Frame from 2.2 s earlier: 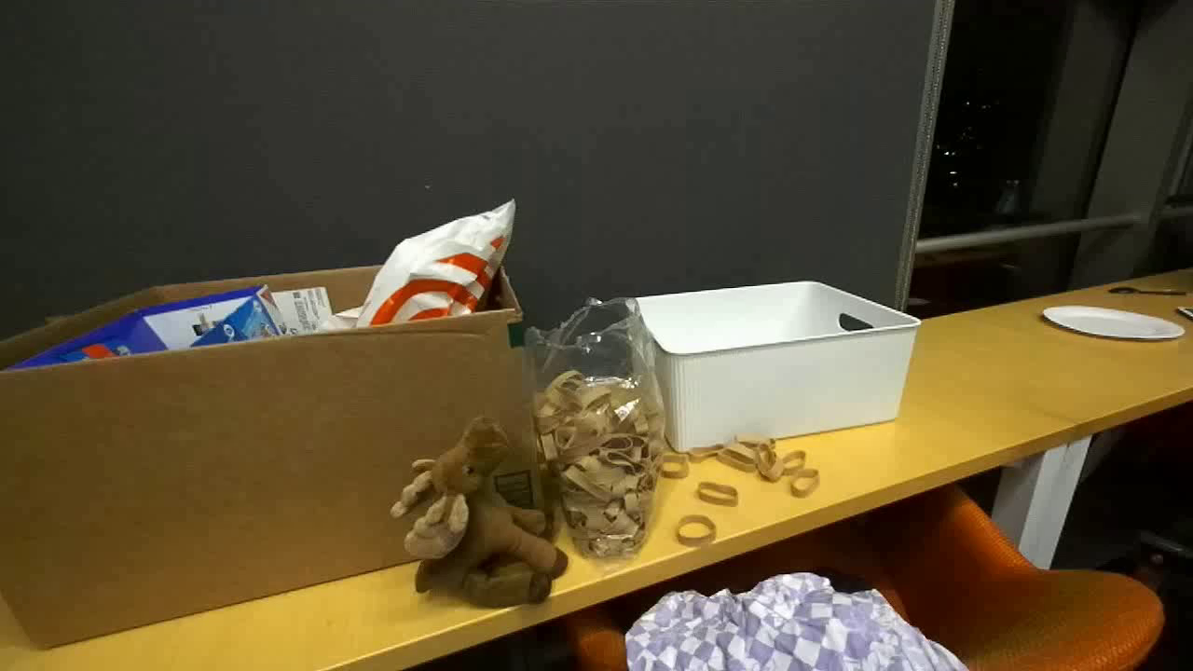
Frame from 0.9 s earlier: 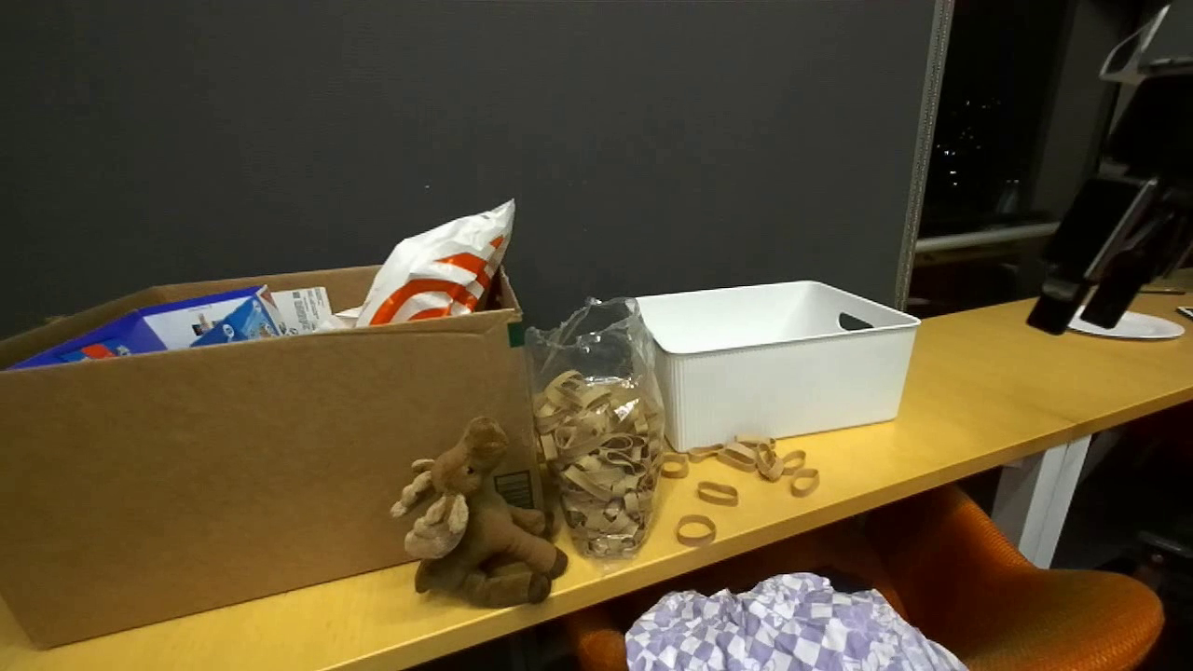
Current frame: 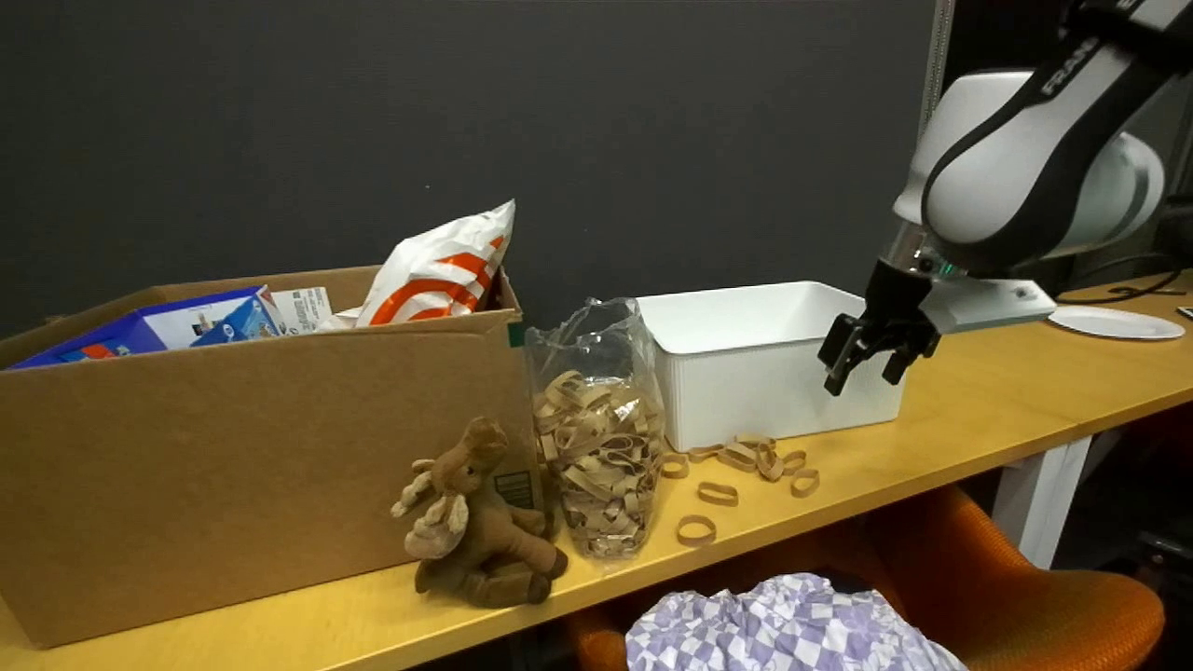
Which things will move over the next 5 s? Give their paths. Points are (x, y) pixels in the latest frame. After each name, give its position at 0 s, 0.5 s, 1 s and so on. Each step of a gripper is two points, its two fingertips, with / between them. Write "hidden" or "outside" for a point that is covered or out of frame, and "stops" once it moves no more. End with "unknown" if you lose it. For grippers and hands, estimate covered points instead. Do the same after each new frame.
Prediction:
tan rubber band: (753, 442) (753, 442) (753, 442) (753, 442) (753, 442) (753, 442) (753, 442) (751, 443) (750, 443) (746, 444) (725, 409)
tan rubber band: (766, 457) (766, 457) (766, 457) (766, 457) (766, 457) (766, 457) (766, 457) (766, 457) (766, 457) (766, 460) (752, 428)
gripper: (885, 382)/(832, 393) (824, 394)/(772, 410) (814, 377)/(764, 394) (811, 379)/(761, 396) (822, 396)/(766, 412) (833, 406)/(776, 420) (814, 423)/(759, 438) (796, 434)/(744, 449) (771, 447)/(749, 454) (759, 450)/(757, 451) (740, 426)/(738, 426)

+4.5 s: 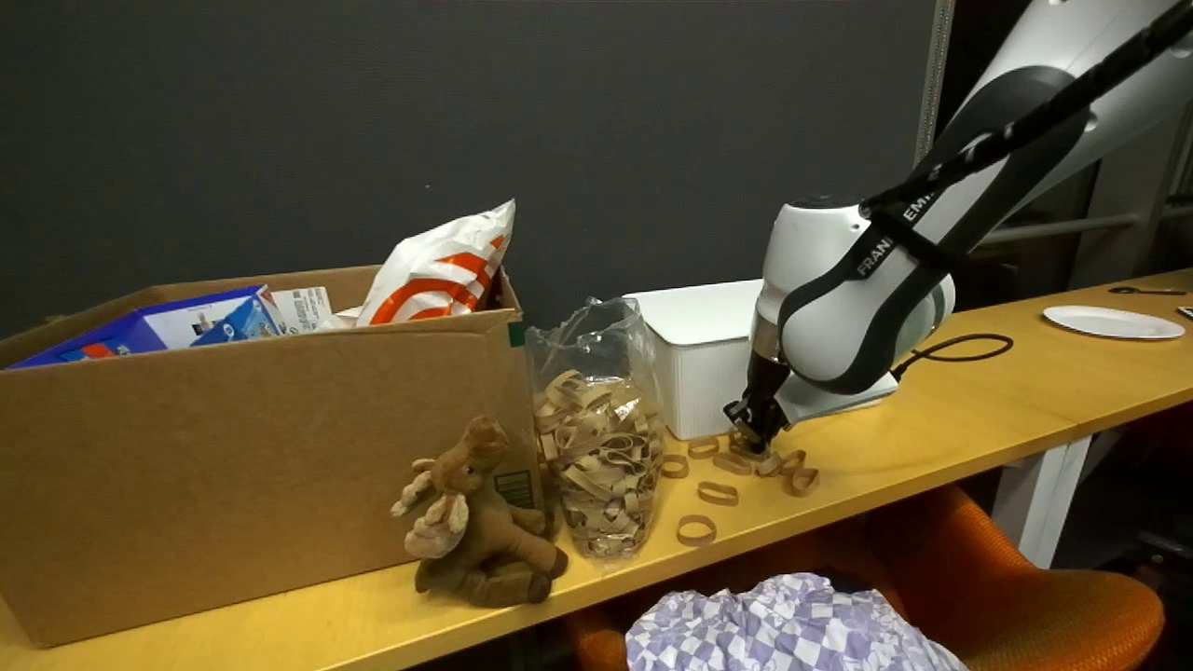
tan rubber band: (746, 444) (724, 406) (704, 351) (671, 285) (626, 282) (579, 294) (551, 306) (551, 334) (554, 346) stops
tan rubber band: (766, 460) (751, 426) (733, 375) (706, 313) (665, 310) (619, 322) (592, 334) (585, 346) (586, 367) (589, 390) (589, 390)
gripper: (759, 450)/(757, 450) (738, 422)/(736, 423) (717, 368)/(715, 369) (689, 299)/(686, 299) (650, 284)/(648, 285) (594, 298)/(591, 298) (570, 323)/(568, 323) (582, 318)/(556, 328) (612, 278)/(543, 292) (713, 261)/(635, 270) (878, 311)/(803, 316)

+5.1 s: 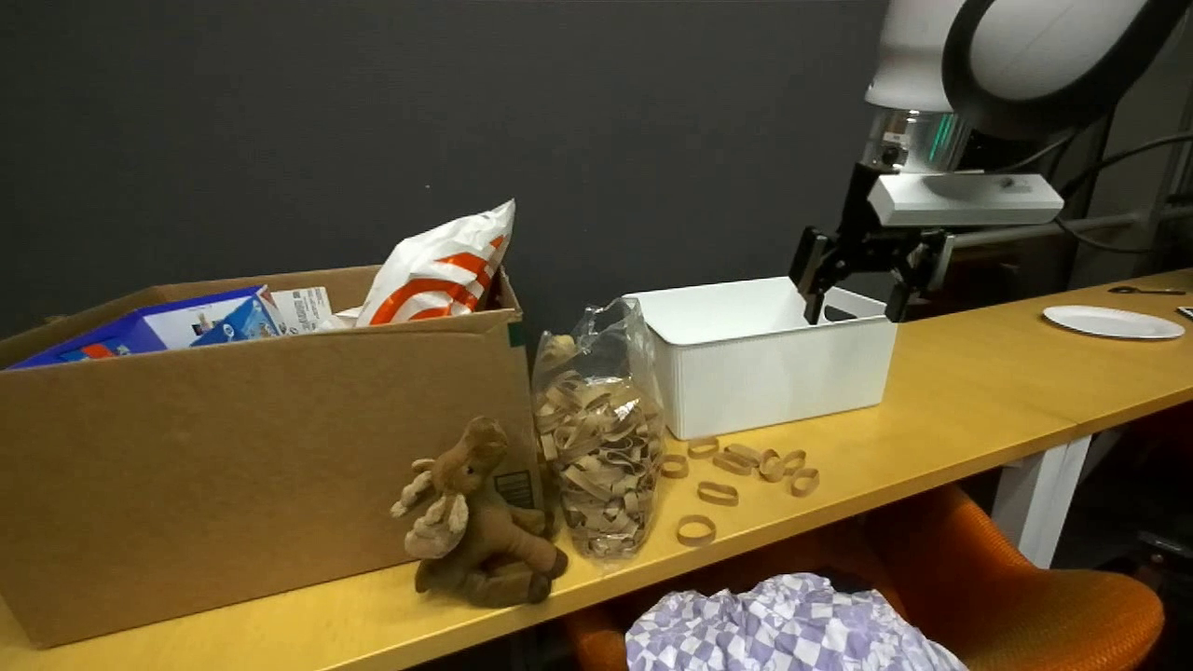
tan rubber band: (733, 462) (733, 462) (733, 462) (733, 462) (733, 462) (733, 462) (740, 457) (714, 394) (688, 331) (662, 274) (633, 295)
tan rubber band: (770, 466) (770, 466) (770, 466) (770, 466) (770, 466) (769, 466) (762, 464) (735, 397) (708, 331) (681, 270) (654, 290)
tan rubber band: (790, 462) (790, 462) (790, 462) (790, 462) (790, 462) (788, 462) (774, 460) (747, 394) (720, 327) (694, 266) (669, 286)
gripper: (888, 318)/(813, 321) (873, 379)/(805, 375) (829, 418)/(765, 414) (821, 442)/(758, 440) (807, 455)/(745, 454) (790, 465)/(736, 466) (765, 466)/(746, 466) (748, 446)/(743, 446) (724, 361)/(718, 361) (676, 272)/(670, 271) (640, 279)/(633, 279)

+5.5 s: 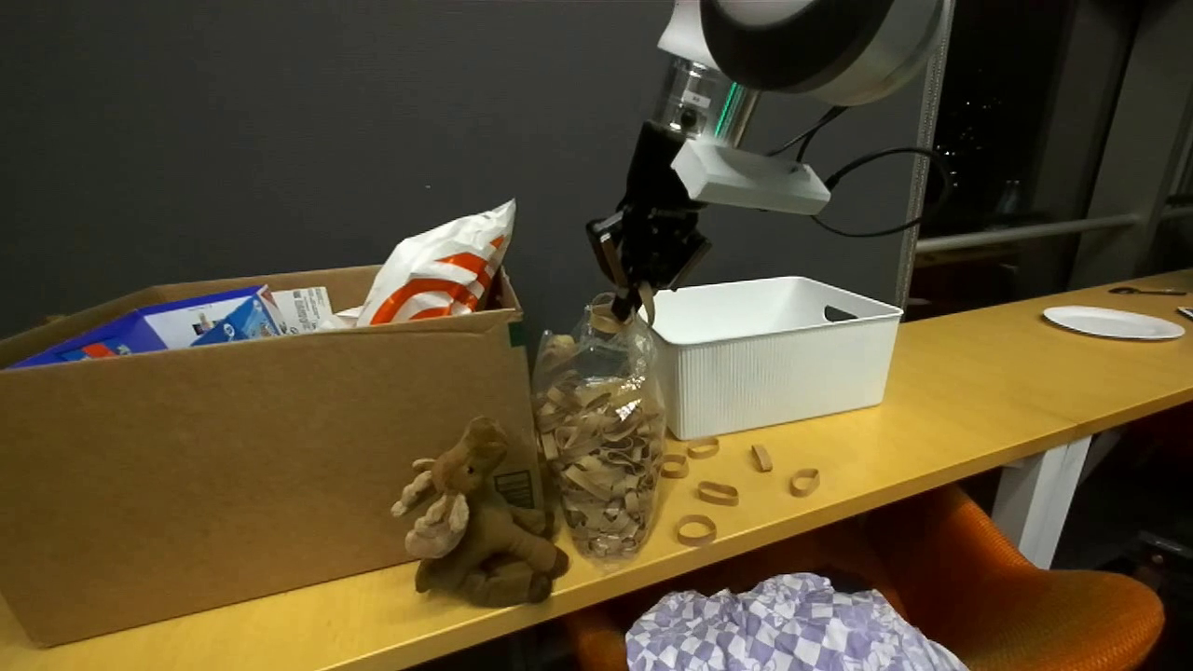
tan rubber band: (606, 315) (592, 312) (589, 349) (587, 373) (585, 386) stops
tan rubber band: (630, 309) (618, 311) (615, 323) (610, 364) (606, 391) stops
tan rubber band: (647, 304) (629, 307) (622, 319) (619, 364) (617, 393) stops
gripper: (627, 313)/(621, 314) (608, 309)/(602, 310) (605, 318)/(588, 320) (622, 309)/(569, 315) (670, 273)/(605, 277) (781, 292)/(717, 295) (830, 378)/(766, 381) (841, 441)/(777, 445) (842, 462)/(778, 467) (832, 478)/(785, 482) (811, 482)/(800, 483)

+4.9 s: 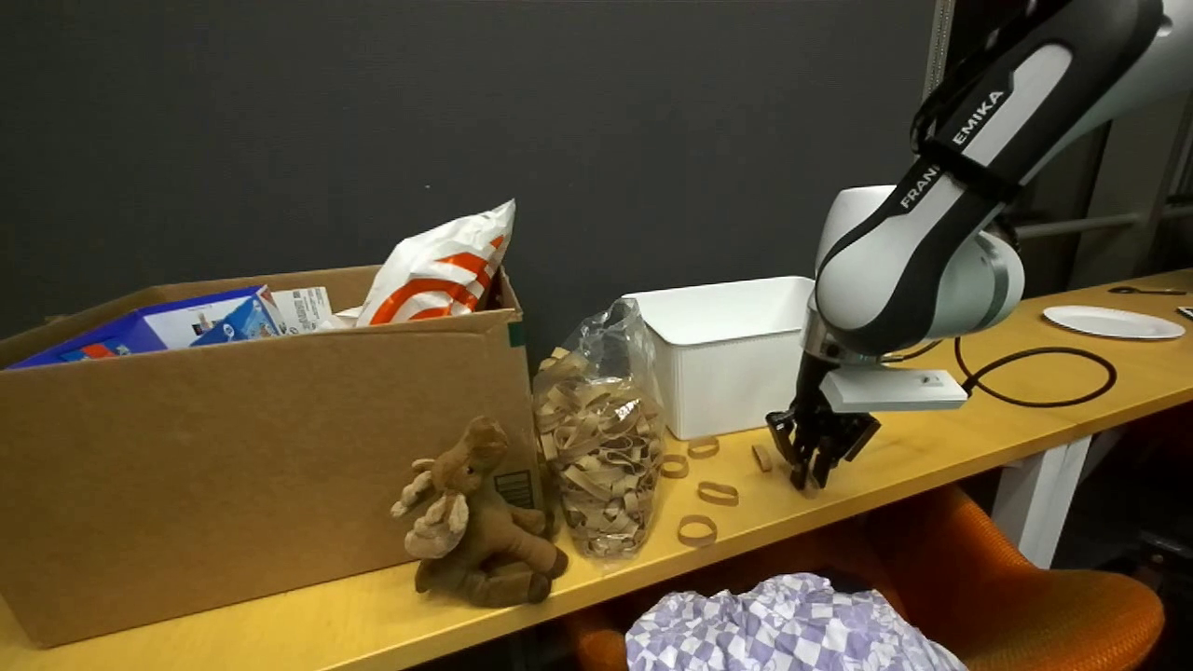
tan rubber band: (761, 457) (761, 457) (762, 455) (763, 453) (763, 451) (759, 450) (745, 442) (725, 460) (719, 480) stops
tan rubber band: (807, 481) (793, 463) (777, 461) (761, 460) (750, 458) (751, 454) (739, 445) (718, 463) (712, 481) stops
gripper: (817, 483)/(796, 485) (795, 465)/(794, 465) (782, 440)/(780, 440) (781, 448)/(764, 449) (782, 457)/(746, 459) (763, 457)/(761, 457) (746, 435)/(744, 435) (724, 460)/(722, 460) (721, 487)/(719, 488) (735, 492)/(714, 495) (728, 495)/(726, 495)

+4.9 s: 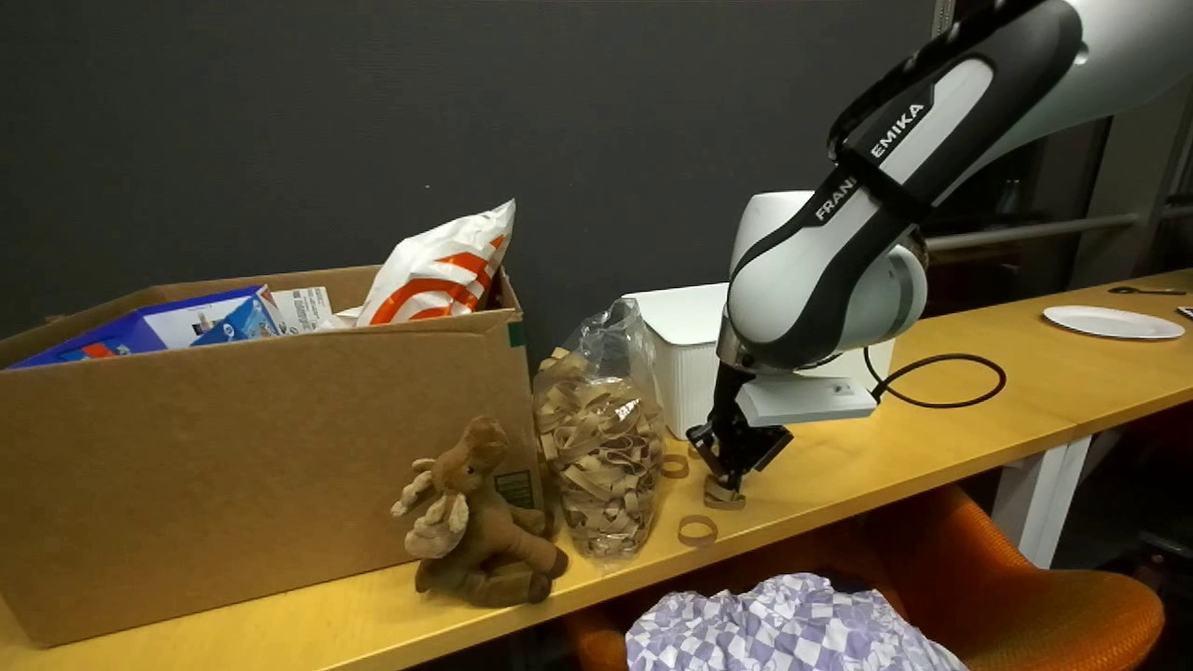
tan rubber band: (725, 488) (719, 473) (716, 438) (730, 476) (736, 489) (742, 484) (734, 459) (713, 349) (669, 246) (601, 268) (550, 300)
tan rubber band: (718, 488) (714, 475) (710, 440) (723, 477) (724, 489) (734, 484) (726, 461) (707, 351) (662, 246) (594, 270) (542, 300)
tan rubber band: (723, 499) (723, 499) (723, 499) (723, 499) (726, 498) (736, 491) (726, 468) (707, 357) (662, 254) (595, 277) (542, 308)
gripper: (728, 495)/(726, 495) (720, 472)/(718, 473) (717, 443)/(715, 443) (736, 481)/(727, 483) (761, 492)/(724, 498) (746, 491)/(744, 491) (737, 470)/(734, 470) (717, 357)/(715, 357) (673, 255)/(671, 255) (605, 275)/(602, 275) (553, 307)/(550, 307)

